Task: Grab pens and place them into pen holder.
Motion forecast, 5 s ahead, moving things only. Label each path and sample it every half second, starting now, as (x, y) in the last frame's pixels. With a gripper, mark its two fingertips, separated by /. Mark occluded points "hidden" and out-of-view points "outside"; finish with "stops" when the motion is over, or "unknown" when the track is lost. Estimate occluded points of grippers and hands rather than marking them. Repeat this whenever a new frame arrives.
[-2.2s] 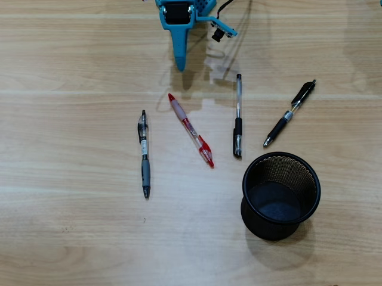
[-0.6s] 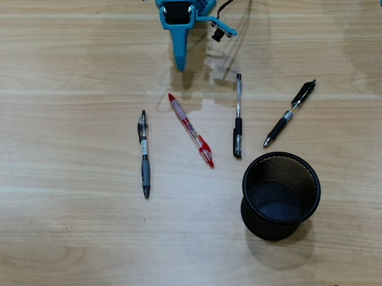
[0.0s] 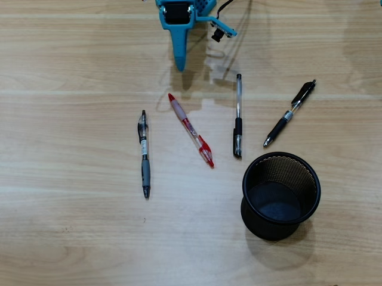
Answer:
grey grip pen: (145, 154) (145, 154) (145, 154) (145, 154) (145, 154) (145, 154) (145, 154) (145, 154) (145, 154) (149, 154) (149, 139)
blue robot gripper: (181, 71)/(181, 68) (178, 65)/(179, 61) (171, 62)/(173, 59) (164, 82)/(168, 80) (156, 110)/(163, 109) (139, 128)/(153, 126) (126, 146)/(153, 143) (132, 148)/(159, 145) (136, 150)/(160, 147) (142, 150)/(159, 147) (144, 136)/(153, 134)

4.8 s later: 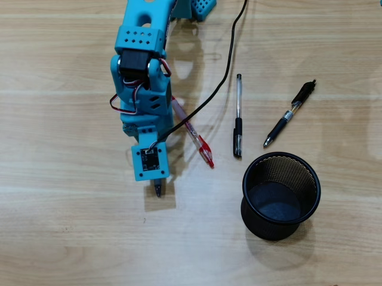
grey grip pen: (153, 153) (143, 118) (142, 87) (186, 77) (266, 100) (297, 134) (290, 168) (282, 184) (279, 198) (277, 206) (276, 206)
blue robot gripper: (149, 149)/(157, 147) (138, 116)/(148, 114) (136, 87)/(148, 86) (179, 82)/(192, 80) (255, 108)/(269, 103) (291, 143)/(304, 136) (285, 174)/(297, 166) (268, 173)/(280, 167) (245, 144)/(254, 141) (223, 123)/(231, 122) (205, 116)/(213, 114)

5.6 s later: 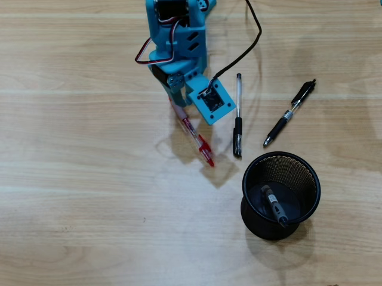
red pen: (191, 130) (191, 130) (192, 130) (192, 130) (197, 124) (184, 107) (188, 61) (237, 27) (279, 62) (297, 136) (298, 164)
blue robot gripper: (183, 107)/(190, 104) (182, 114)/(195, 108) (182, 122)/(199, 113) (182, 130)/(203, 118) (191, 126)/(202, 120) (178, 110)/(187, 104) (177, 65)/(190, 60) (225, 37)/(240, 35) (267, 77)/(283, 75) (288, 150)/(302, 145) (288, 171)/(304, 165)

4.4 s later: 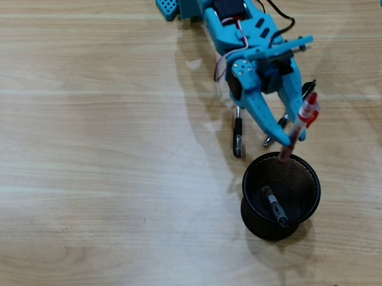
red pen: (297, 131) (296, 157) (299, 190) (289, 208) stops
blue robot gripper: (288, 145)/(302, 140) (286, 170)/(300, 164) (296, 172)/(315, 164) (294, 151)/(307, 146) (252, 91)/(259, 90) (229, 76)/(238, 75) (229, 92)/(243, 92) (227, 104)/(244, 102) (224, 112)/(242, 109) (222, 116)/(239, 113) (227, 113)/(236, 111)

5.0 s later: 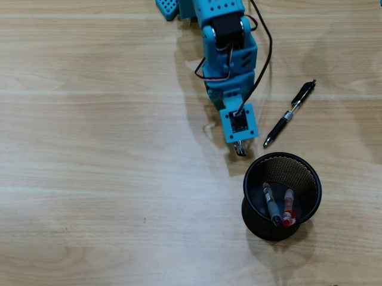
clear pen with black cap: (232, 114) (226, 76) (256, 88) (295, 107) (297, 152) (293, 186) (297, 199) (301, 198) stops
blue robot gripper: (227, 113)/(236, 111) (221, 85)/(233, 83) (251, 95)/(263, 91) (288, 119)/(302, 113) (290, 160)/(305, 155) (283, 181)/(307, 171) (289, 162)/(304, 156) (283, 115)/(290, 114) (271, 78)/(278, 77) (289, 87)/(296, 85) (307, 95)/(314, 93)

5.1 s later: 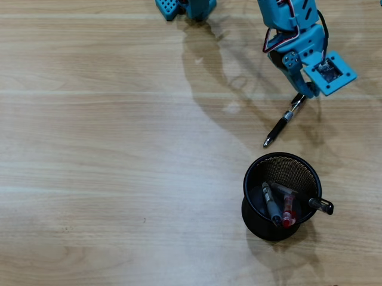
black retractable pen: (290, 113) (290, 113) (290, 113) (290, 113) (290, 113) (290, 113) (291, 113) (292, 112) (293, 112) (290, 109) (276, 61)
blue robot gripper: (311, 97)/(318, 95) (300, 95)/(308, 94) (289, 92)/(298, 92) (288, 94)/(298, 95) (284, 93)/(296, 96) (274, 94)/(296, 99) (273, 98)/(296, 104) (278, 105)/(297, 109) (283, 112)/(297, 115) (284, 111)/(294, 113) (270, 67)/(280, 68)

